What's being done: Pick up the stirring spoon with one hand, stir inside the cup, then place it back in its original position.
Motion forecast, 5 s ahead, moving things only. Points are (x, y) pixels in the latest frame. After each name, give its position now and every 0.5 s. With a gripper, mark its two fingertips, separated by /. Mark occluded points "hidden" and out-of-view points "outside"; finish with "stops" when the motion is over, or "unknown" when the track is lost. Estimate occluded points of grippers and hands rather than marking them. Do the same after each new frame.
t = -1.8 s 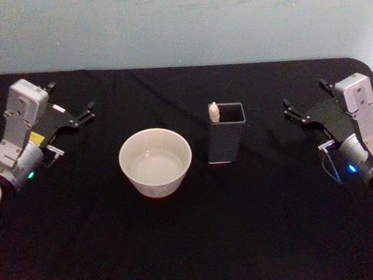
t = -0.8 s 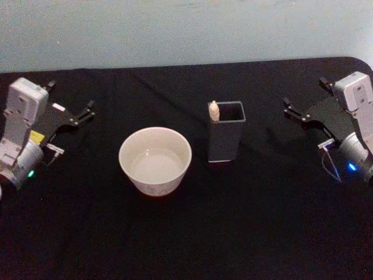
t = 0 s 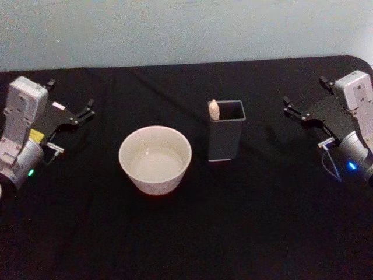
spoon with cream handle: (215, 125) (215, 125) (215, 125) (215, 125) (215, 125) (215, 125) (215, 125) (215, 125) (215, 125) (215, 123) (218, 112)
robot's right gripper: (287, 98)/(321, 79) (285, 98)/(319, 79) (269, 102)/(301, 81) (243, 122)/(271, 96) (213, 126)/(239, 100) (200, 120)/(226, 95) (196, 120)/(223, 94) (197, 118)/(221, 95) (203, 112)/(215, 100) (208, 109)/(213, 104) (213, 98)/(218, 93)

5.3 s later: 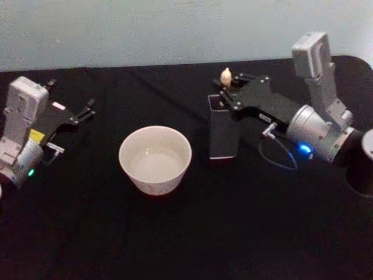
spoon with cream handle: (222, 100) (225, 80) (215, 62) (179, 82) (166, 106) (161, 129) (164, 137) (171, 137) (165, 148) (155, 149) (158, 137)
robot's right gripper: (217, 80)/(223, 75) (222, 59)/(228, 54) (216, 35)/(223, 29) (172, 53)/(178, 47) (155, 104)/(160, 98) (151, 116)/(156, 110) (154, 114)/(160, 108) (167, 116)/(172, 110) (162, 132)/(167, 126) (146, 129)/(152, 123) (150, 117)/(155, 111)

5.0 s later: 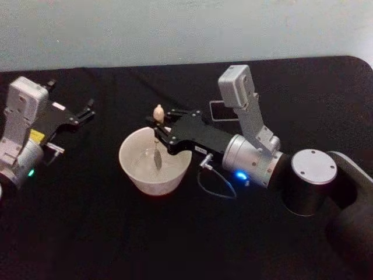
spoon with cream handle: (158, 137) (171, 136) (169, 147) (157, 151) (155, 144) (166, 136) (171, 146) (158, 155) (153, 146) (154, 133) (161, 111)
robot's right gripper: (150, 117)/(155, 111) (164, 116)/(169, 110) (164, 129)/(169, 123) (147, 133)/(152, 127) (144, 120)/(150, 114) (159, 113)/(164, 108) (167, 122)/(172, 117) (151, 139)/(156, 132) (137, 126)/(143, 120) (147, 113)/(153, 108) (155, 109)/(160, 104)

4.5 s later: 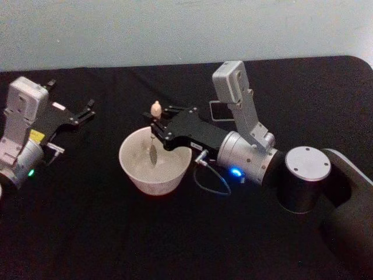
spoon with cream handle: (154, 133) (161, 111) (168, 90) (204, 69) (229, 74) (238, 88) (231, 105) (227, 118) (225, 120) (219, 121) (221, 120)
robot's right gripper: (147, 113)/(153, 108) (155, 109)/(160, 104) (163, 72)/(169, 66) (207, 41)/(214, 36) (237, 50)/(244, 45) (240, 60)/(247, 57) (228, 83)/(235, 79) (224, 95)/(231, 91) (223, 97)/(230, 93) (215, 100)/(236, 87) (210, 104)/(241, 85)

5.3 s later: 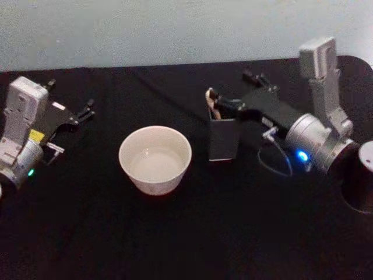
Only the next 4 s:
robot's right gripper: (213, 92)/(245, 74) (258, 67)/(294, 57) (260, 100)/(294, 91) (260, 104)/(293, 94) stops

